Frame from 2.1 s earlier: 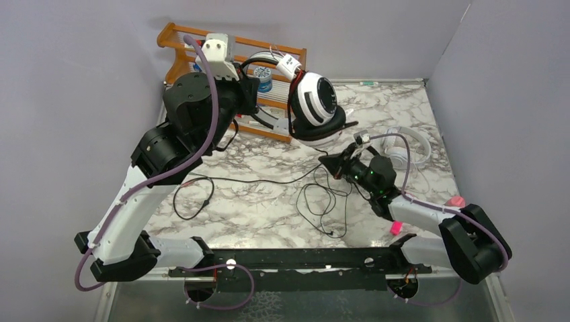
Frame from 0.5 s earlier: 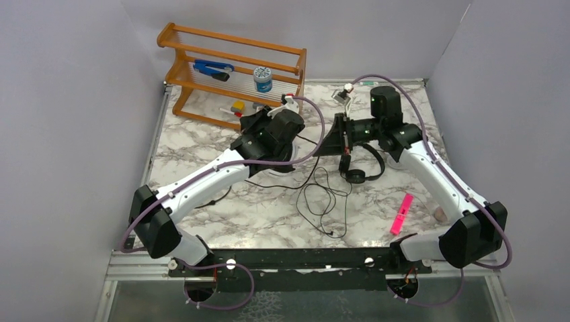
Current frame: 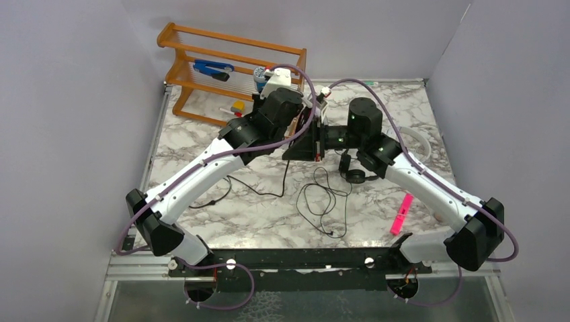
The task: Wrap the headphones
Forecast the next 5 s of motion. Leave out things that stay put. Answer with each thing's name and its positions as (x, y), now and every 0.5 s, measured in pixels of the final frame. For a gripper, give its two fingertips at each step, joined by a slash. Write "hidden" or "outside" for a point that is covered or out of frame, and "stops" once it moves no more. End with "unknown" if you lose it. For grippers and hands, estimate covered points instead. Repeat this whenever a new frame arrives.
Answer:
white and black headset: (301, 120) (310, 109) (305, 102) (303, 95) (302, 87) (301, 83) (301, 81) (297, 110) (285, 150) (279, 165) (290, 137)
robot's left gripper: (262, 109)/(262, 109) (272, 103)/(272, 103) (266, 93)/(266, 93) (257, 80)/(258, 80) (256, 73)/(256, 73) (255, 73)/(256, 73) (256, 69)/(257, 69) (257, 77)/(258, 77) (259, 127)/(260, 127) (243, 126)/(243, 127) (253, 105)/(254, 106)
robot's right gripper: (282, 157)/(282, 157) (283, 152)/(288, 146) (295, 178)/(300, 165) (294, 189)/(301, 176) (266, 181)/(274, 167) (244, 162)/(251, 153) (269, 174)/(269, 174) (296, 162)/(296, 162) (316, 140)/(316, 140) (314, 155)/(315, 154) (291, 157)/(291, 157)

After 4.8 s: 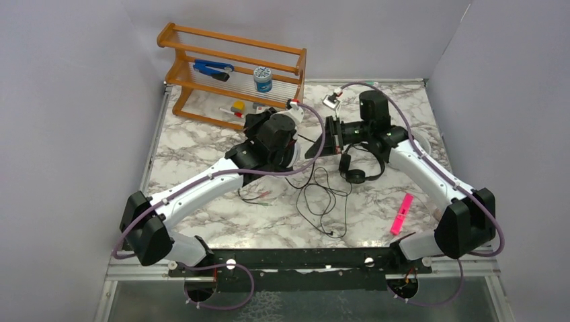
white and black headset: (283, 151) (301, 116) (301, 104) (300, 90) (303, 87) (309, 100) (309, 119) (284, 161) (282, 160) (296, 131) (305, 103)
robot's left gripper: (248, 116)/(249, 116) (262, 103)/(263, 103) (258, 98)/(258, 98) (257, 84)/(257, 84) (261, 75)/(261, 75) (267, 69)/(267, 69) (288, 90)/(288, 90) (258, 124)/(259, 125) (249, 126)/(249, 127) (253, 108)/(253, 108) (260, 96)/(260, 96)
robot's right gripper: (305, 156)/(305, 156) (283, 153)/(284, 152) (297, 149)/(306, 139) (311, 173)/(324, 157) (288, 174)/(299, 160) (279, 168)/(280, 166) (306, 154)/(306, 154) (336, 132)/(336, 131) (311, 136)/(311, 135) (303, 141)/(303, 141) (273, 160)/(278, 155)

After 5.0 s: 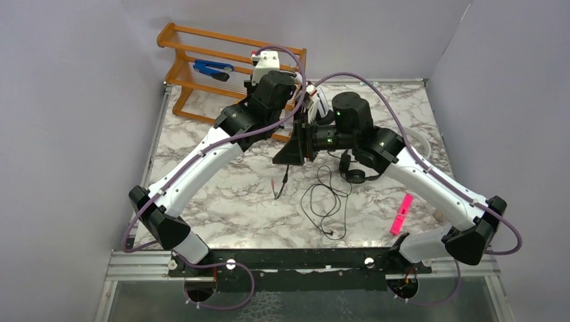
white and black headset: (305, 103) (292, 90) (295, 87) stops
robot's left gripper: (259, 96)/(260, 96) (249, 86)/(249, 86) (251, 82)/(251, 82) stops
robot's right gripper: (273, 160)/(279, 155) (292, 173)/(304, 158) (300, 184)/(315, 167) (290, 169)/(302, 152) (283, 168)/(292, 152) (282, 187)/(287, 162) (269, 182)/(271, 164) (267, 186)/(267, 168) (263, 181)/(263, 169) (261, 178)/(261, 172) (263, 182)/(263, 176)

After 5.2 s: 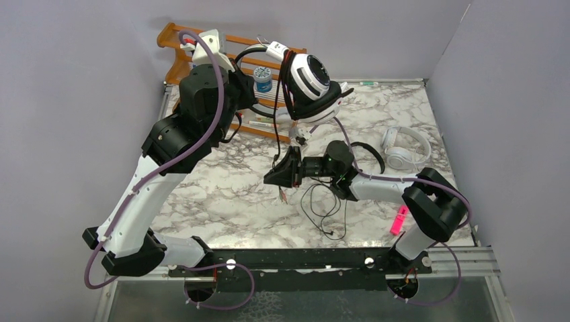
white and black headset: (294, 83) (298, 97) (301, 125) (290, 98) (288, 87) (289, 92) (288, 132) (284, 167) (281, 179) (283, 184) (287, 187)
robot's left gripper: (250, 78)/(251, 78) (263, 81)/(264, 81) (269, 101)/(269, 101) (245, 83)/(245, 83) (246, 76)/(247, 76) (241, 76)/(241, 76) (262, 103)/(262, 103) (254, 143)/(254, 143) (248, 155)/(249, 155) (247, 170)/(247, 170) (254, 183)/(255, 183)
robot's right gripper: (263, 180)/(263, 178) (281, 172)/(281, 171) (308, 160)/(309, 159) (291, 192)/(291, 192) (289, 204)/(288, 204) (283, 209)/(283, 209) (306, 171)/(306, 171) (313, 151)/(313, 150) (299, 164)/(299, 164) (282, 158)/(283, 158) (274, 164)/(275, 165)

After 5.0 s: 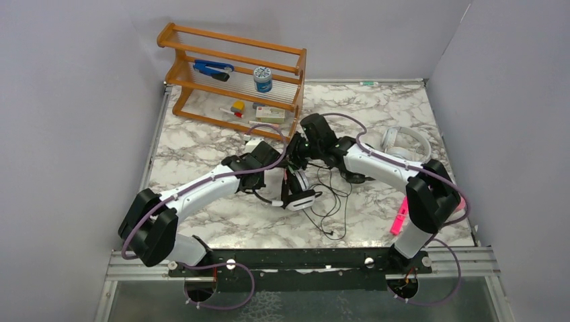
white and black headset: (287, 187) (285, 190) (285, 188) (282, 189) (280, 189) (276, 192) (269, 186) (257, 180) (254, 182) (252, 186) (245, 189)
robot's left gripper: (254, 183)/(255, 183) (255, 189)/(255, 189) (254, 186)/(255, 186) (252, 181)/(252, 181) (247, 193)/(248, 192) (248, 199)/(248, 199) (244, 196)/(245, 195) (236, 191)/(237, 191) (232, 199)/(232, 198) (225, 205)/(226, 204) (212, 209)/(214, 208)
robot's right gripper: (274, 164)/(275, 165) (270, 175)/(272, 175) (272, 172)/(273, 172) (274, 171)/(275, 171) (262, 181)/(265, 181) (257, 188)/(265, 188) (255, 190)/(269, 190) (259, 185)/(275, 182) (267, 177)/(285, 171) (276, 175)/(295, 168) (278, 179)/(296, 172)

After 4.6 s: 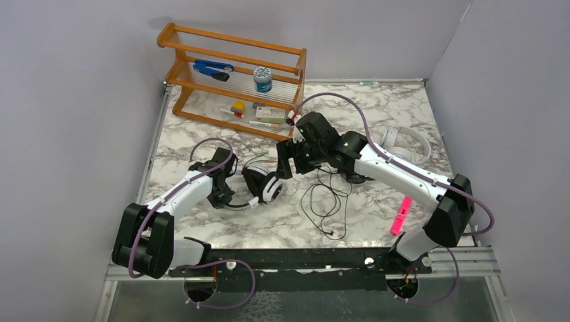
white and black headset: (251, 187) (244, 190) (238, 194) stops
black headphones: (361, 163) (361, 163) (361, 163) (361, 163) (361, 163) (361, 163) (361, 163) (361, 163) (355, 162) (333, 160) (308, 169)
robot's left gripper: (224, 205)/(224, 205) (210, 210)/(212, 208) (202, 210)/(216, 198) (195, 183)/(218, 167) (212, 149)/(238, 143) (218, 142)/(244, 143) (219, 142)/(245, 144) (223, 140)/(248, 144) (226, 142)/(250, 145) (241, 144)/(262, 143) (272, 158)/(295, 161)
robot's right gripper: (276, 176)/(295, 169) (279, 180)/(297, 173) (282, 182)/(300, 174) (272, 164)/(276, 161) (247, 161)/(249, 159) (256, 173)/(258, 172) (283, 147)/(301, 141) (356, 152)/(378, 167) (363, 168)/(374, 179) (356, 159)/(358, 160) (316, 156)/(319, 155)

